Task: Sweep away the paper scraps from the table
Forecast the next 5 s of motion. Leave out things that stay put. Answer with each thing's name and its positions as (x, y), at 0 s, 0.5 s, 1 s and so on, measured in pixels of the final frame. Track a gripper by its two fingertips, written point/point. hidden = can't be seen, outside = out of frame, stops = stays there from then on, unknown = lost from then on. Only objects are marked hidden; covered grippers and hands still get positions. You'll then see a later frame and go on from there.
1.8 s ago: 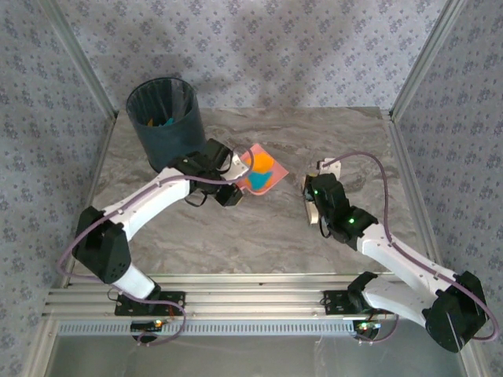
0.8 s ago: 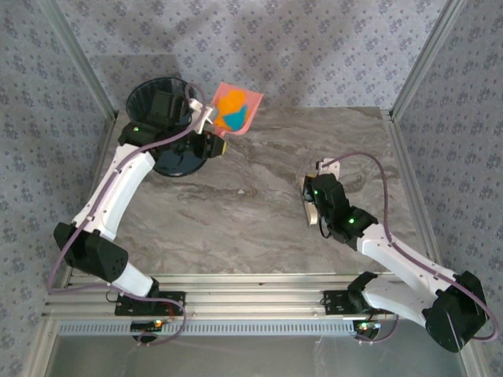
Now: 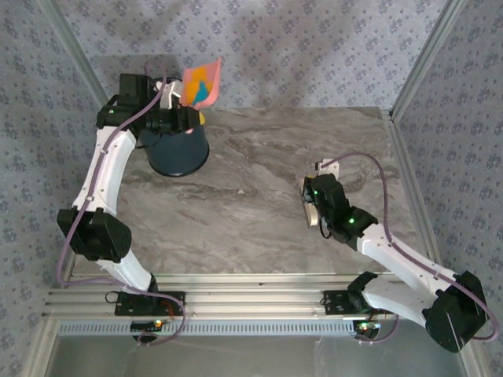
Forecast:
pink dustpan: (200, 86) (190, 83) (180, 79) (176, 79) (174, 76) (171, 69) (168, 67) (167, 68) (174, 79) (180, 81) (185, 83)
orange paper scrap: (196, 80) (186, 79) (174, 76) (168, 82) (169, 82) hidden hidden hidden hidden hidden hidden
blue paper scrap: (201, 93) (192, 89) (179, 82) (172, 85) hidden hidden hidden hidden hidden hidden hidden
robot's left gripper: (199, 123)/(203, 121) (193, 118)/(197, 115) (187, 110)/(189, 105) (184, 109)/(185, 103) (185, 102)/(184, 96) (184, 94)/(181, 87) (185, 90)/(181, 84) (186, 92)/(182, 86) (189, 102)/(187, 96) (188, 105)/(188, 100) (191, 118)/(196, 114)

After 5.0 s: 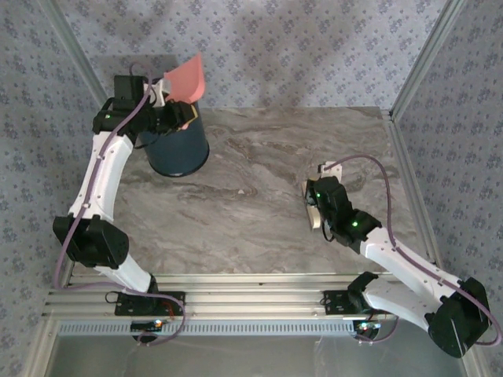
pink dustpan: (185, 83) (225, 118) (256, 154) (262, 180) (261, 187) stops
wooden hand brush: (319, 205) (321, 206) (323, 207) (325, 208) (325, 208) (326, 208) (326, 208) (324, 204) (319, 195) (309, 186) (293, 180)
robot's left gripper: (192, 119)/(196, 115) (211, 148)/(218, 149) (231, 177)/(237, 181) (237, 197)/(241, 200) (237, 203)/(241, 207) (238, 203)/(242, 206) (233, 201)/(241, 207) (231, 191)/(239, 199) (210, 177)/(219, 184) (193, 177)/(204, 181) (192, 175)/(203, 180)
robot's right gripper: (313, 180)/(320, 180) (315, 180)/(322, 181) (318, 183)/(325, 184) (320, 184)/(327, 185) (322, 184)/(328, 184) (322, 184)/(329, 185) (322, 184)/(329, 185) (319, 180)/(326, 180) (308, 170)/(315, 168) (300, 160)/(306, 158) (279, 157)/(284, 154)

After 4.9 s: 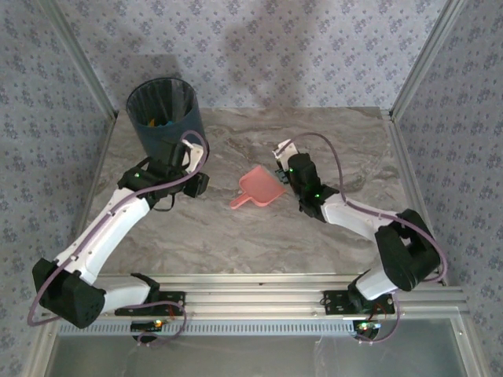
pink dustpan: (259, 187) (259, 187) (259, 187) (258, 187) (257, 187) (255, 189) (253, 192) stops
wooden hand brush: (296, 180) (278, 180) (267, 182) (262, 185) (262, 185) (266, 181) (270, 171) (272, 165) stops
robot's left gripper: (193, 176)/(204, 180) (190, 174)/(201, 178) (190, 174)/(201, 178) (190, 174)/(202, 179) (190, 174)/(201, 179) (189, 174)/(201, 179) (188, 174)/(200, 179) (188, 176)/(200, 180) (168, 173)/(182, 174) (151, 178)/(164, 177) (142, 180)/(170, 178)
robot's right gripper: (284, 156)/(290, 153) (264, 161)/(269, 157) (253, 168)/(258, 164) (248, 173)/(252, 169) (243, 184)/(250, 175) (242, 191)/(253, 177) (244, 195)/(257, 179) (249, 186)/(265, 174) (283, 173)/(303, 169) (336, 174)/(358, 177) (350, 183)/(374, 187)

